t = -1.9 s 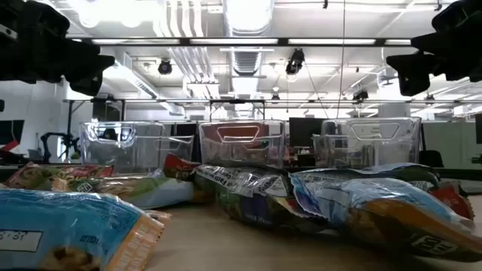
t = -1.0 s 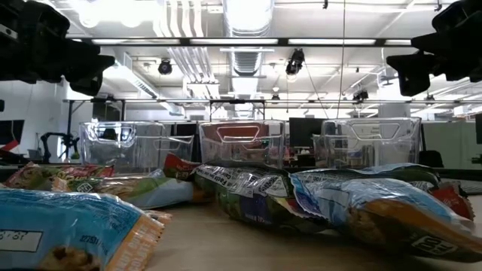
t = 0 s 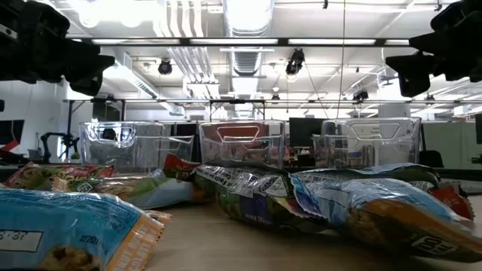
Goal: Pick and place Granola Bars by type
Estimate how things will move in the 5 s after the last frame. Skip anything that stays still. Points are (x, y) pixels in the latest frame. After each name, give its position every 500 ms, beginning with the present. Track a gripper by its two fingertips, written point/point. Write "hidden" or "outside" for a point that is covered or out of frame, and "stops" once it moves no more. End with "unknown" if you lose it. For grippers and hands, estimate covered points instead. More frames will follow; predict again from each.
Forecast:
robot's right gripper: (406, 45)/(386, 62) (386, 44)/(383, 71) (404, 26)/(411, 57) outside outside outside outside outside outside outside outside

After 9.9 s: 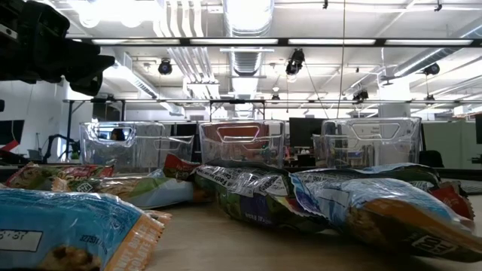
blue granola bar: hidden hidden (357, 169) (324, 174) (324, 174) (324, 174) (324, 174) (325, 174) (328, 173) (324, 145) (319, 91)
clear plastic bin: (368, 149) (368, 149) (368, 149) (368, 149) (368, 149) (368, 149) (368, 149) (366, 149) (361, 149) stops
robot's right gripper: outside outside (365, 68)/(371, 70) (331, 64)/(335, 69) (337, 128)/(343, 135) (318, 157)/(321, 150) (315, 165)/(315, 159) (331, 177)/(328, 169) (344, 183)/(339, 178) (325, 159)/(325, 158) (320, 83)/(321, 84)

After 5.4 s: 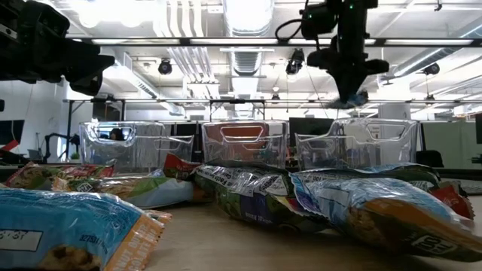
blue granola bar: (346, 102) (352, 169) (352, 170) (352, 170) (353, 170) (357, 170) (361, 169) (361, 169) hidden hidden hidden
light blue and orange granola bar: (393, 173) (393, 173) (393, 173) (393, 173) (393, 173) (393, 173) (393, 173) (393, 173) (393, 174) (393, 174) (378, 161)
clear plastic bin: (358, 149) (358, 149) (358, 149) (358, 149) (359, 149) (364, 149) (370, 150) stops
robot's right gripper: (344, 105)/(347, 105) (346, 116)/(357, 117) (331, 95)/(337, 98) (309, 123)/(309, 123) (307, 146)/(307, 146) (317, 146)/(317, 146) (300, 107)/(300, 107) (332, 73)/(331, 77) (399, 111)/(374, 119) (384, 171)/(364, 168) (383, 200)/(373, 195)

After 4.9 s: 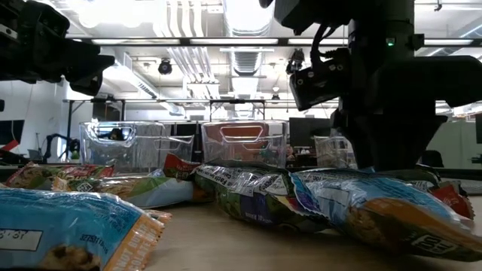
light blue and orange granola bar: (393, 175) (316, 105) (254, 49) hidden hidden hidden hidden hidden hidden hidden hidden
robot's left gripper: (110, 64)/(98, 57) (110, 64)/(99, 57) (110, 64)/(99, 57) (110, 64)/(99, 57) (110, 64)/(99, 57) (110, 64)/(99, 57) (110, 64)/(99, 57) (110, 64)/(98, 57) (110, 48)/(99, 37) (109, 17)/(103, 1) (127, 29)/(125, 14)
robot's right gripper: (386, 204)/(372, 196) (342, 151)/(342, 151) (248, 65)/(249, 67) (242, 87)/(254, 99) (254, 48)/(265, 64) stops

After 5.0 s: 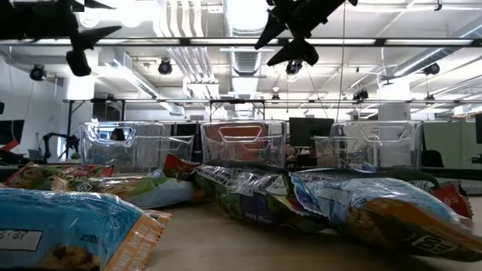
robot's left gripper: (127, 29)/(125, 14) (116, 65)/(118, 57) (96, 91)/(91, 87) (64, 95)/(49, 91) (71, 102)/(58, 100) (72, 107)/(58, 106) (68, 108)/(54, 107) (65, 105)/(51, 102) (61, 89)/(50, 80) outside outside
robot's right gripper: (256, 51)/(267, 65) (257, 53)/(268, 67) (264, 60)/(277, 74) (269, 65)/(281, 78) (271, 70)/(284, 81) (271, 72)/(284, 82) (272, 73)/(285, 83) (267, 64)/(281, 77) (265, 49)/(280, 66) (279, 48)/(290, 66) (280, 45)/(291, 63)

